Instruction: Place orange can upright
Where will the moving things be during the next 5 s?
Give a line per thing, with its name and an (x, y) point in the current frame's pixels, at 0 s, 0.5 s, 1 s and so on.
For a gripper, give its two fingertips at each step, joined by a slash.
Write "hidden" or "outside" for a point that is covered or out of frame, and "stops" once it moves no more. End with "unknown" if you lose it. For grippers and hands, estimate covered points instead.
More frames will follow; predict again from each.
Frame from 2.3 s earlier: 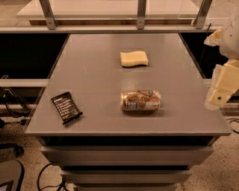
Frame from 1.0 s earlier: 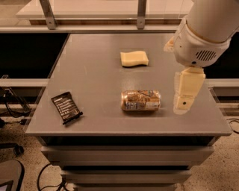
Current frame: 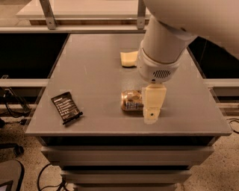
orange can: (141, 101) (141, 101) (141, 101) (141, 101) (141, 101) (140, 98) (141, 93) (139, 89) (135, 85) (131, 86) (128, 87)
robot gripper: (150, 121)/(141, 60) (142, 124)/(136, 64) (135, 126)/(131, 68) (130, 126)/(128, 71) (131, 121)/(129, 74) (131, 114)/(130, 81) (132, 106)/(131, 85) (130, 102)/(129, 80) (126, 97)/(124, 75) (120, 96)/(120, 74) (115, 95)/(115, 74)

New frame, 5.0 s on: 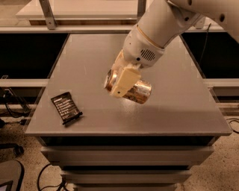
orange can: (128, 87) (124, 83) (119, 79) (116, 80) (116, 80) (117, 79) (116, 77) (114, 76) (113, 74) (112, 75) (111, 76)
robot gripper: (115, 95)/(115, 74) (109, 91)/(111, 71) (104, 85)/(108, 66) (101, 84)/(106, 65) (101, 82)/(107, 63) (103, 80)/(109, 61) (103, 79)/(109, 60) (102, 77)/(109, 59) stops

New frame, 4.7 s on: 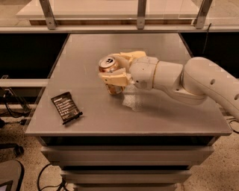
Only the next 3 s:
robot gripper: (100, 76)/(108, 58) (100, 77)/(108, 59) (100, 77)/(108, 60) (100, 77)/(108, 60) (101, 76)/(111, 59) (101, 94)/(126, 51) (102, 94)/(127, 52)

